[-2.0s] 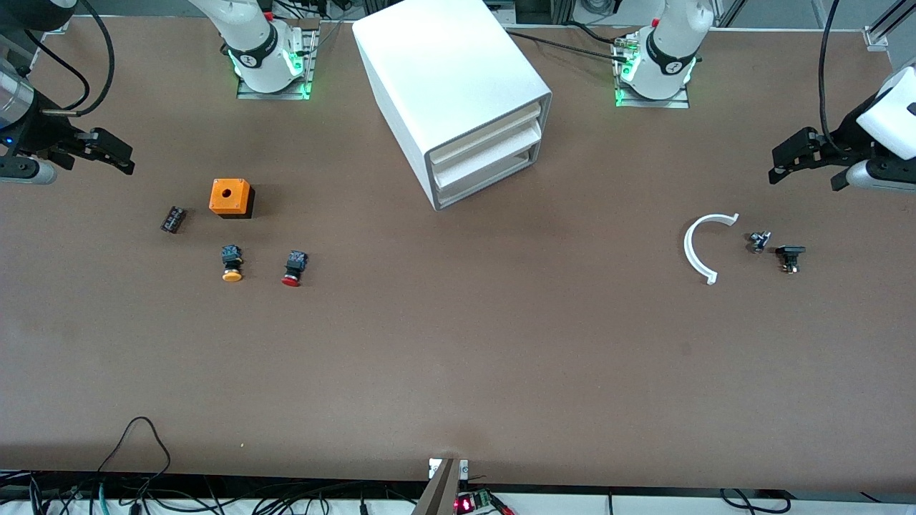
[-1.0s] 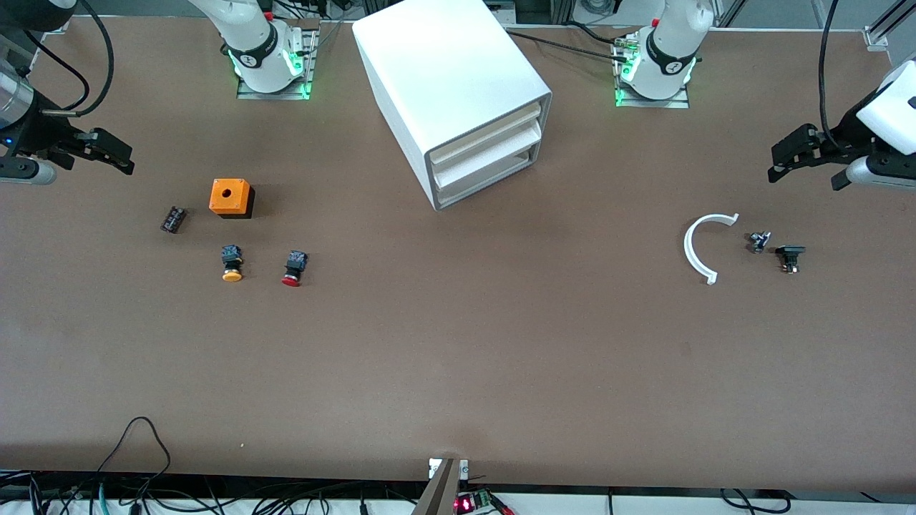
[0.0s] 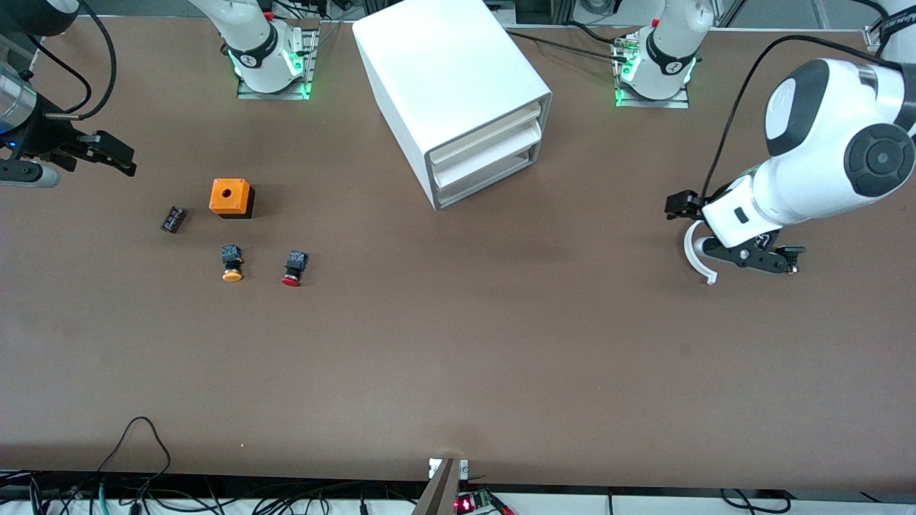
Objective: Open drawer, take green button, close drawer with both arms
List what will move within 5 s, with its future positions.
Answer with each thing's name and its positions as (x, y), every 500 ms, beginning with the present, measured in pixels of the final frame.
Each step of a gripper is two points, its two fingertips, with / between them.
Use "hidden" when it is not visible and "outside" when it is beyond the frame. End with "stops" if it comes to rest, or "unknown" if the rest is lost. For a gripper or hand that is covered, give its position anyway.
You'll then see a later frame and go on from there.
white bottom drawer: (462, 142) (462, 142) (462, 142) (462, 142) (462, 142) (462, 142) (468, 150) (497, 192) (502, 200) stops
robot's left gripper: (671, 214)/(718, 227) (617, 207)/(645, 221) (566, 193)/(580, 206) (519, 166)/(533, 178) (502, 153)/(515, 167) (498, 148)/(503, 153) (506, 164)/(508, 167) (536, 217)/(538, 219) (544, 239)/(556, 249) (588, 264)/(610, 280) (656, 276)/(685, 293)
robot's right gripper: (74, 166)/(129, 171) (75, 167)/(130, 171) (87, 168)/(142, 171) (92, 169)/(148, 170) (100, 169)/(155, 170) (119, 177)/(171, 176) (179, 208)/(226, 197) (267, 230)/(312, 208) (367, 251)/(401, 214) (441, 242)/(452, 198) (471, 231)/(471, 190)

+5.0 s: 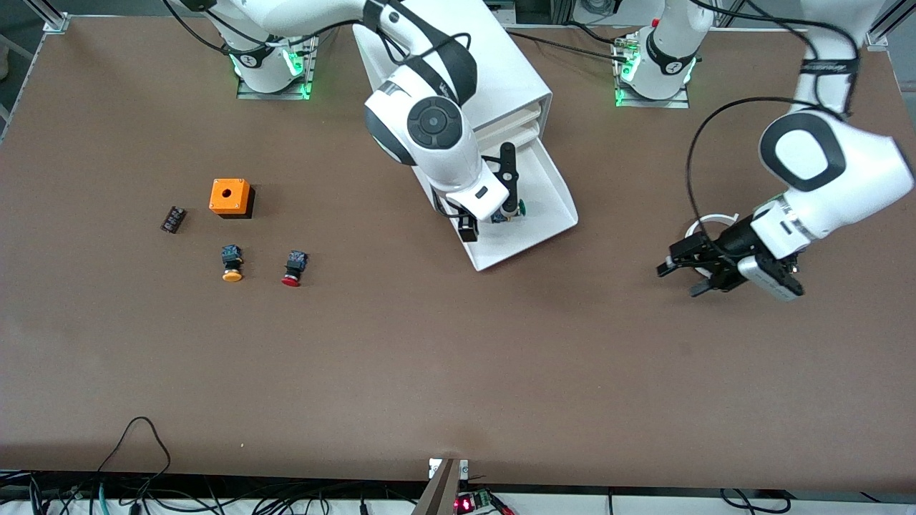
green push button: (507, 210) hidden hidden hidden hidden hidden hidden (454, 275) (375, 299) hidden (346, 260)
robot's left gripper: (658, 275)/(688, 293) (738, 230)/(788, 251) (775, 190)/(832, 198) (782, 184)/(839, 187) (786, 184)/(844, 187) (794, 185)/(854, 186) (799, 179)/(860, 181) (792, 195)/(851, 196) (719, 239)/(769, 236) (621, 272)/(662, 263) (556, 283)/(589, 268)
robot's right gripper: (472, 232)/(471, 190) (485, 232)/(483, 193) (496, 231)/(492, 194) (499, 230)/(494, 194) (497, 227)/(494, 205) (499, 223)/(497, 208) (503, 228)/(505, 212) (425, 282)/(439, 268) (353, 282)/(371, 280) (333, 257)/(350, 259) (332, 250)/(351, 253)

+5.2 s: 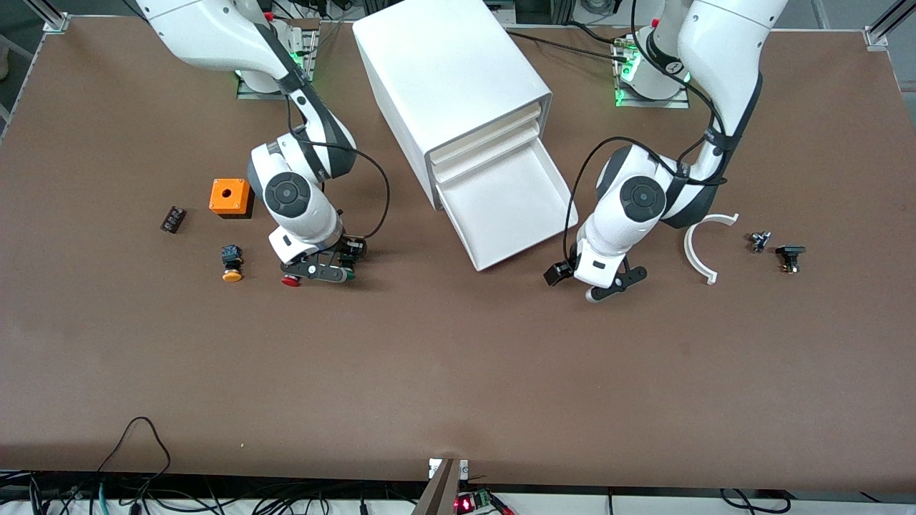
white bottom drawer: (502, 200) (502, 200) (480, 164) (468, 148) (462, 142) stops
robot's left gripper: (552, 281)/(584, 266) (538, 257)/(570, 243) (514, 215)/(548, 206) (497, 186)/(532, 181) (492, 178)/(527, 174) (541, 229)/(578, 217) (619, 225)/(664, 212) (716, 183)/(771, 181) (782, 167)/(843, 173) (777, 162)/(839, 170) (769, 163)/(829, 171)
robot's right gripper: (326, 251)/(353, 256) (293, 250)/(335, 260) (238, 260)/(284, 270) (154, 238)/(205, 247) (80, 197)/(137, 204) (73, 184)/(129, 189) (70, 182)/(126, 185) (77, 170)/(131, 173) stops

